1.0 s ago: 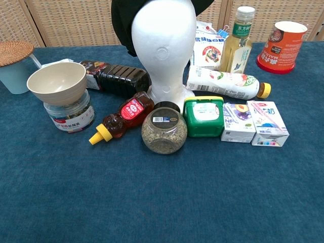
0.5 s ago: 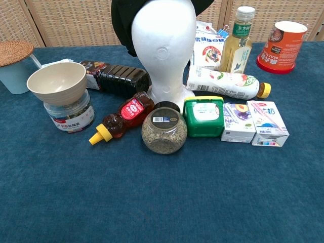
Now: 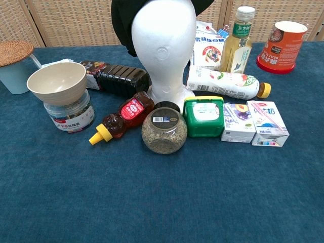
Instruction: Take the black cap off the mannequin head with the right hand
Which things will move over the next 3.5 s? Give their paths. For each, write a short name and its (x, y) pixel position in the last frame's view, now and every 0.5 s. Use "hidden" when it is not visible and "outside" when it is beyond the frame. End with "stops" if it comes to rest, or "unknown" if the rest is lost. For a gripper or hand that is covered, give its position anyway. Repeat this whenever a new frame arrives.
black cap: (158, 11) (158, 11) (158, 11) (161, 8) (142, 1) hidden (300, 1) (309, 17)

